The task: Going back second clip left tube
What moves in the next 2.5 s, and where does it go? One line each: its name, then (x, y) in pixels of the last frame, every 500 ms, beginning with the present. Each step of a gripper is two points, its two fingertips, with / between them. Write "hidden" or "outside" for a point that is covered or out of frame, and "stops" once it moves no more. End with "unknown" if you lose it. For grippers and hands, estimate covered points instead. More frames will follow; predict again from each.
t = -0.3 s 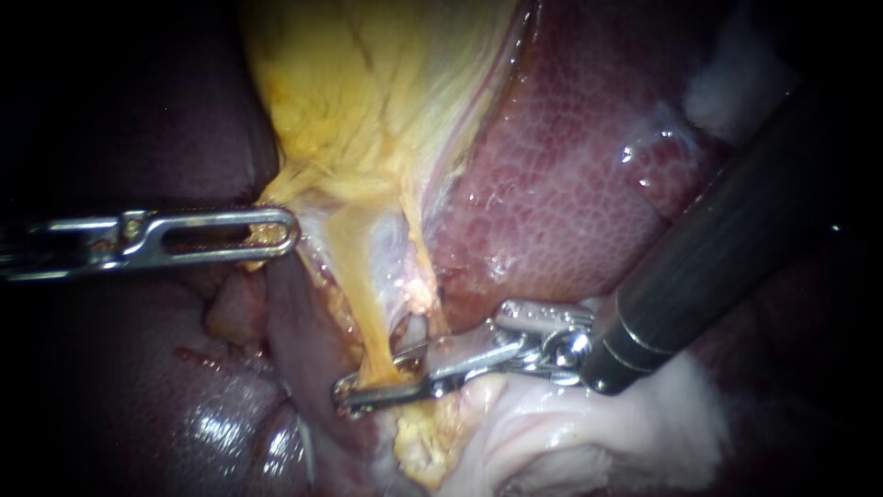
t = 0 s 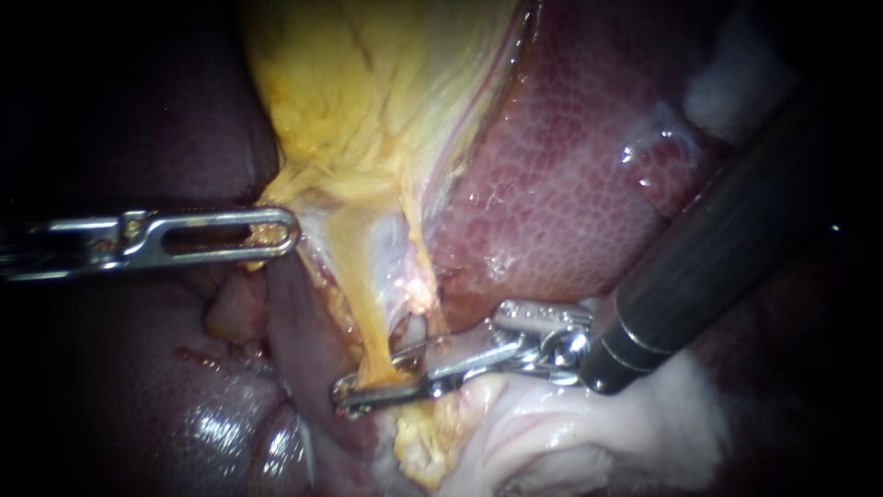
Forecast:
yellow gallbladder with duct: (386, 121) (386, 121) (386, 120) (387, 121) (392, 123) (428, 128)
white surgical clip: (378, 392) (382, 371) (386, 362) (390, 366) (400, 367) (419, 376)
left gripper: (297, 229)/(294, 237) (297, 230)/(294, 238) (296, 232)/(293, 240) (299, 235)/(296, 243) (316, 246)/(313, 254) (402, 258)/(397, 268)
right gripper: (335, 388)/(342, 406) (336, 353)/(346, 400) (368, 330)/(384, 395) (455, 297)/(475, 370) (526, 247)/(546, 329) (524, 248)/(545, 330)

